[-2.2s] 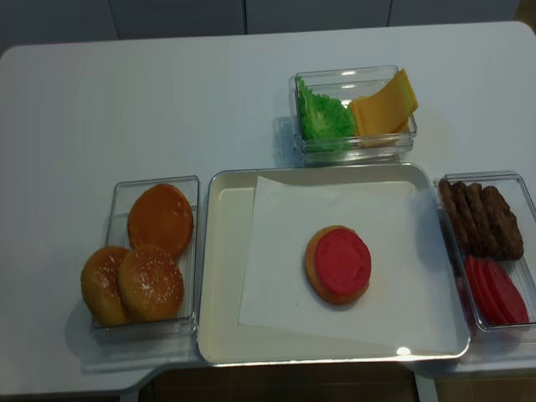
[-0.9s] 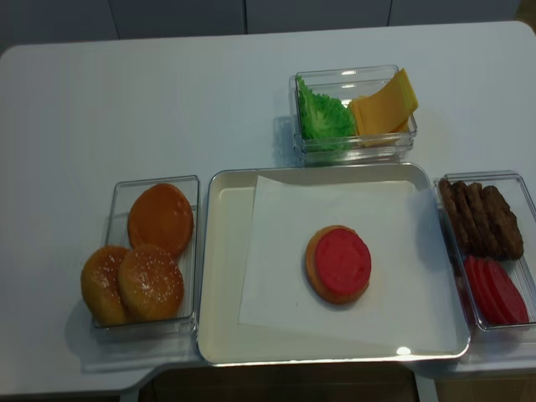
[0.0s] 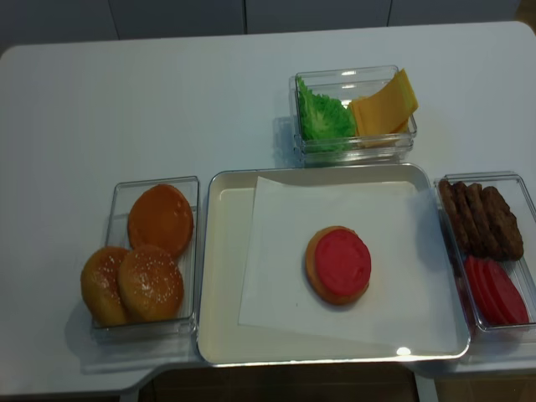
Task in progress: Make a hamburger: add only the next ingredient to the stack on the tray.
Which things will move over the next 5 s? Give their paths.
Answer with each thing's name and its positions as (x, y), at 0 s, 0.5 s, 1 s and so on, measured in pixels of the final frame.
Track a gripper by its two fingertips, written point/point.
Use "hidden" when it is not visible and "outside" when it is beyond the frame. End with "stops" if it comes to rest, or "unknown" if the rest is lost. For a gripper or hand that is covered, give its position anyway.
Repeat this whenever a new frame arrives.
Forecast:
brown burger patty: (454, 216) (454, 216) (454, 216) (454, 216) (454, 216) (454, 216) (455, 216) (457, 217) (458, 216) (459, 209) (458, 195)
black robot gripper: outside outside (485, 204)/(513, 198) (444, 187)/(475, 180) (437, 199)/(461, 192) (435, 202)/(457, 195) (438, 200)/(455, 195) (443, 200)/(455, 196) (444, 199)/(456, 195) (448, 190)/(460, 187) (452, 174)/(464, 171)

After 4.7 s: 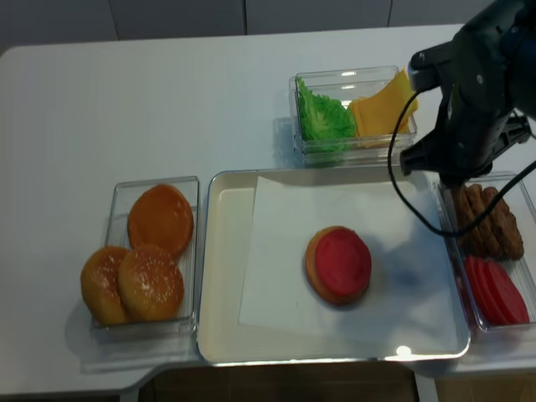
brown burger patty: (460, 205) (457, 189) (451, 179) (431, 189) (391, 203) (366, 220) (366, 227) (366, 233) (364, 236) (358, 240) (345, 251)
black robot gripper: (450, 185)/(461, 182) (453, 168)/(465, 165) (452, 157)/(464, 154) (435, 166)/(447, 163) (394, 180)/(408, 178) (363, 205)/(377, 200) (360, 213)/(374, 208) (358, 219)/(372, 214) (354, 223)/(368, 218) (347, 229)/(365, 221) (339, 236)/(369, 222)

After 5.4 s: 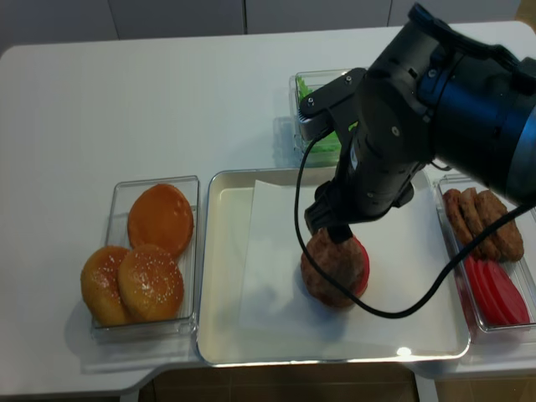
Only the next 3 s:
black robot gripper: (338, 240)/(379, 221) (401, 213)/(444, 201) (489, 217)/(520, 215) (526, 258)/(534, 255) outside outside outside

